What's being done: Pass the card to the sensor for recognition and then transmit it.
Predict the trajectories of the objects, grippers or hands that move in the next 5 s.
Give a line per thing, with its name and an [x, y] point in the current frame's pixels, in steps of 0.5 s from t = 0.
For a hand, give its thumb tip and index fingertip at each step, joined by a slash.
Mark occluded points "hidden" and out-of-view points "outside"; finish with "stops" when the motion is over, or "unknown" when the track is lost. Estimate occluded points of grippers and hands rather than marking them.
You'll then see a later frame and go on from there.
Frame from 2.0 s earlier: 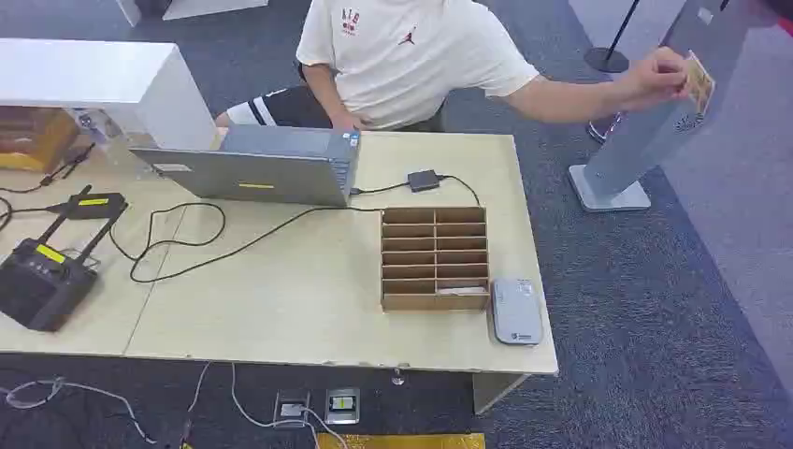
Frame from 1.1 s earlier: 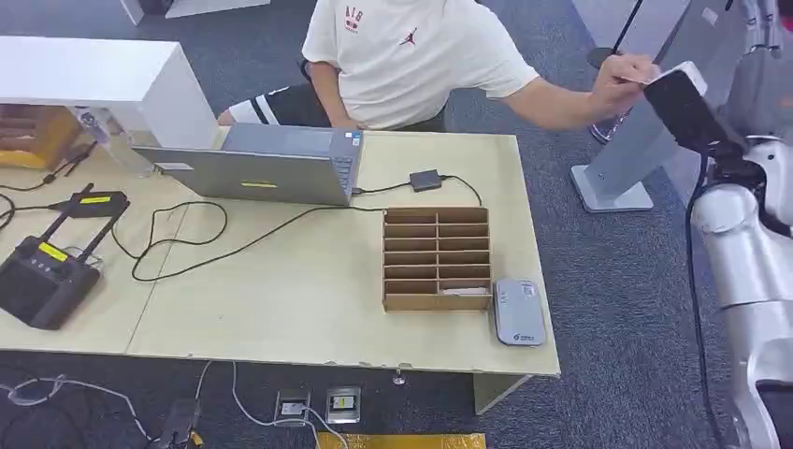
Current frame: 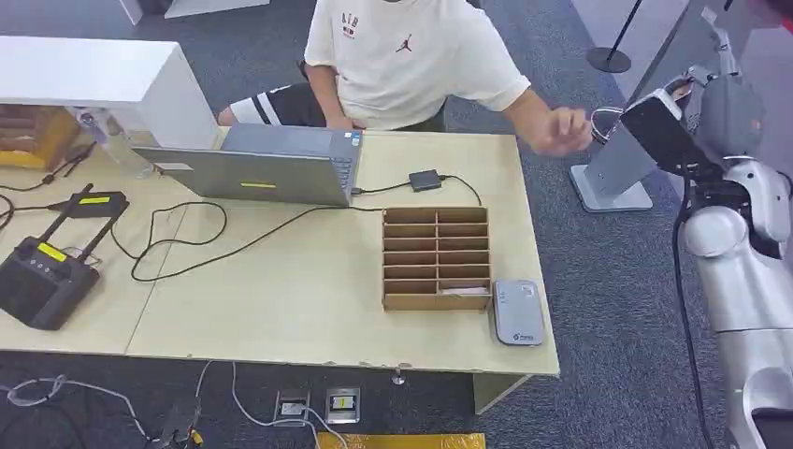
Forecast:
printed ID card: [678, 96] [631, 185] [588, 254] [551, 275] [528, 287] [522, 285] [528, 252] [541, 177] [516, 143] [440, 159] [400, 159]
right robot hand: [675, 99]/[675, 86] [630, 191]/[633, 177] [589, 261]/[592, 246] [554, 282]/[557, 266] [532, 293]/[534, 277] [526, 292]/[529, 275] [532, 257]/[536, 242] [543, 185]/[547, 170] [537, 146]/[548, 124] [510, 151]/[537, 108] [497, 171]/[528, 108]
human hand on the right: [564, 131]/[565, 113] [529, 189]/[546, 185] [507, 223]/[535, 230] [502, 222]/[537, 233] [497, 220]/[539, 234] [497, 221]/[538, 235] [507, 204]/[542, 214] [530, 160]/[552, 156] [515, 143]/[520, 135] [447, 155]/[437, 156] [412, 152]/[405, 158]
human hand on the left: [365, 124]/[352, 134] [302, 77]/[298, 84] [277, 58]/[280, 65] [339, 109]/[342, 122] [335, 123]/[327, 134] stops

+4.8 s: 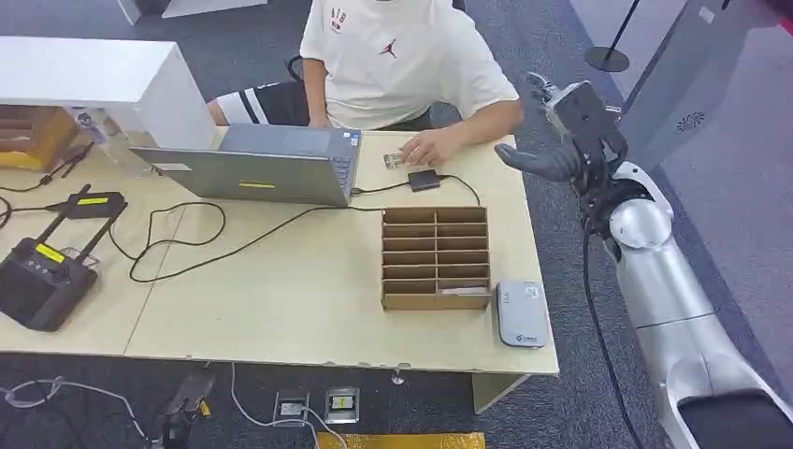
right robot hand: [497, 148]/[532, 92] [496, 207]/[523, 133] [496, 260]/[517, 178] [497, 288]/[515, 227] [490, 300]/[505, 244] [486, 298]/[499, 243] [481, 298]/[493, 245] [477, 295]/[485, 241] [473, 296]/[478, 245] [469, 297]/[470, 248] [472, 278]/[473, 236]
human hand on the right: [409, 151]/[400, 156] [416, 154]/[412, 160] [422, 156]/[421, 162] [420, 154]/[419, 161] [419, 154]/[417, 161] [418, 154]/[416, 161] [418, 154]/[416, 161] [418, 154]/[416, 161] [418, 154]/[416, 161] [418, 154]/[416, 161] [427, 154]/[425, 158]

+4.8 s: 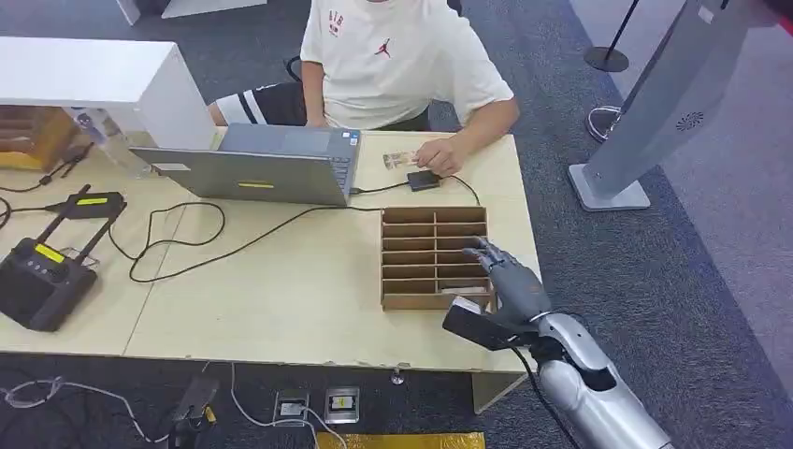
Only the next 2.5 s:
right robot hand: [466, 298]/[466, 251] [482, 249]/[484, 213] [497, 200]/[502, 176] [504, 166]/[512, 141] [498, 151]/[510, 110] [493, 140]/[508, 84]
human hand on the right: [418, 154]/[416, 161] [441, 155]/[437, 153] [465, 156]/[458, 144] [480, 154]/[471, 141] [481, 148]/[471, 145] [482, 144]/[471, 149]

